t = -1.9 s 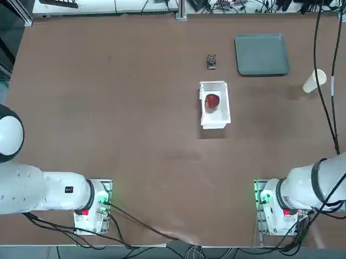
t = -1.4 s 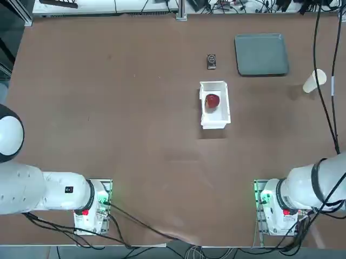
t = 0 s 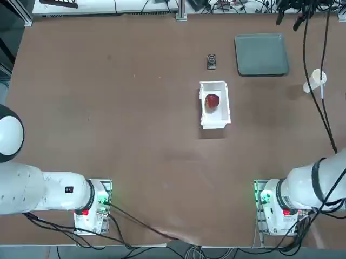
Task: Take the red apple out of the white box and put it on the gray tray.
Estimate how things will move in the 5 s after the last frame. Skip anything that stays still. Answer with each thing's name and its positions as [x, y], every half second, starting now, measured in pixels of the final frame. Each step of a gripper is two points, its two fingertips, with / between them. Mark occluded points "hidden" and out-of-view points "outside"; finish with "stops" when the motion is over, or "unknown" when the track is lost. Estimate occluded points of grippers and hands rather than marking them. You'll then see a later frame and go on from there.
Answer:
right gripper: [278, 24]/[295, 31] [267, 30]/[283, 38] [256, 35]/[271, 45] [245, 41]/[257, 53] [235, 47]/[244, 60] [226, 59]/[232, 74] [218, 73]/[221, 89] [213, 86]/[218, 102] [212, 91]/[217, 106] [211, 93]/[215, 109] [209, 94]/[213, 109]

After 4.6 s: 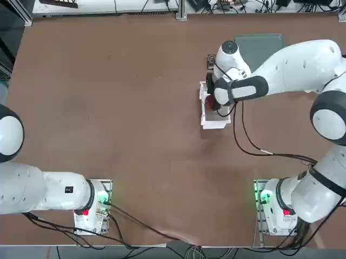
red apple: [212, 101] [211, 101] [216, 92] [220, 83] [229, 71] [243, 55] [254, 44] [261, 49] [264, 54] [266, 56] [267, 56]
right gripper: [210, 94]/[215, 110] [209, 94]/[213, 109] [214, 85]/[219, 100] [220, 76]/[225, 90] [228, 64]/[235, 76] [238, 50]/[250, 58] [248, 40]/[262, 45] [256, 45]/[269, 48] [259, 51]/[271, 54] [261, 53]/[273, 55] [262, 51]/[275, 52]

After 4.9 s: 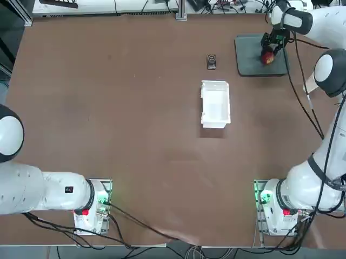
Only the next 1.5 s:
right gripper: [262, 53]/[275, 54] [263, 45]/[275, 46] [273, 16]/[289, 17] outside

